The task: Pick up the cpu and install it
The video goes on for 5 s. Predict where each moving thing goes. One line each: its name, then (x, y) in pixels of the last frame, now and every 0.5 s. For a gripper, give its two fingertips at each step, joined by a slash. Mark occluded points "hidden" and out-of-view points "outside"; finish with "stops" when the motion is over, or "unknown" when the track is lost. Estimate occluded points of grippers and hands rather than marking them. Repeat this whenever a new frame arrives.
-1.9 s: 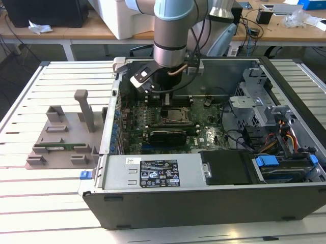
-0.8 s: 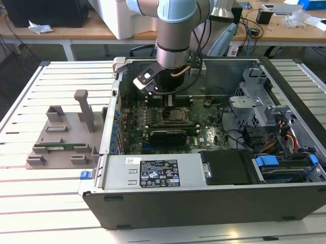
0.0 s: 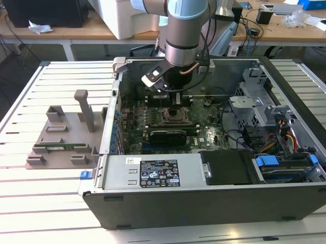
gripper: (172, 114)/(172, 114) (175, 111)/(175, 111) (177, 101)/(177, 101) (177, 96)/(177, 96) stops

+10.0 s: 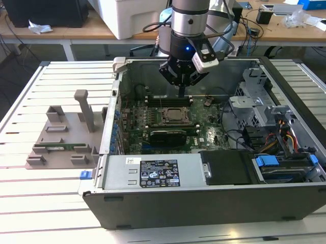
gripper: (181, 96)/(181, 96) (181, 95)/(180, 95) (180, 95)/(180, 95) (177, 95)/(177, 95) (174, 95)/(174, 95) (172, 95)/(171, 95) (168, 95)/(168, 95) (164, 95)/(163, 95) (161, 94)/(161, 94) (160, 95)/(159, 95) (159, 93)/(158, 93)

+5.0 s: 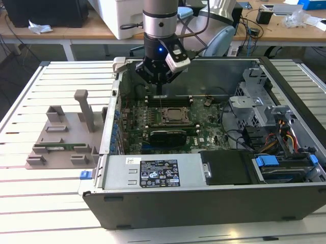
thin metal CPU socket lever: (160, 101) (160, 101) (160, 101) (159, 101) (159, 101) (159, 101) (160, 101) (164, 101) (168, 102) (172, 103) (172, 103)

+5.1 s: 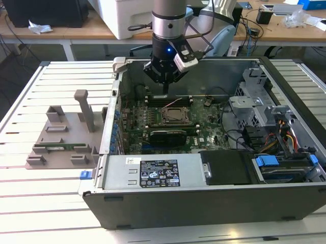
gripper: (165, 92)/(165, 92) (165, 93)/(165, 93) (165, 94)/(165, 94) (165, 97)/(165, 97) (164, 100)/(164, 100) (165, 102)/(165, 102) (167, 102)/(167, 102) (170, 103)/(170, 103) (174, 104)/(174, 104) (176, 105)/(176, 105) (177, 107)/(177, 107)

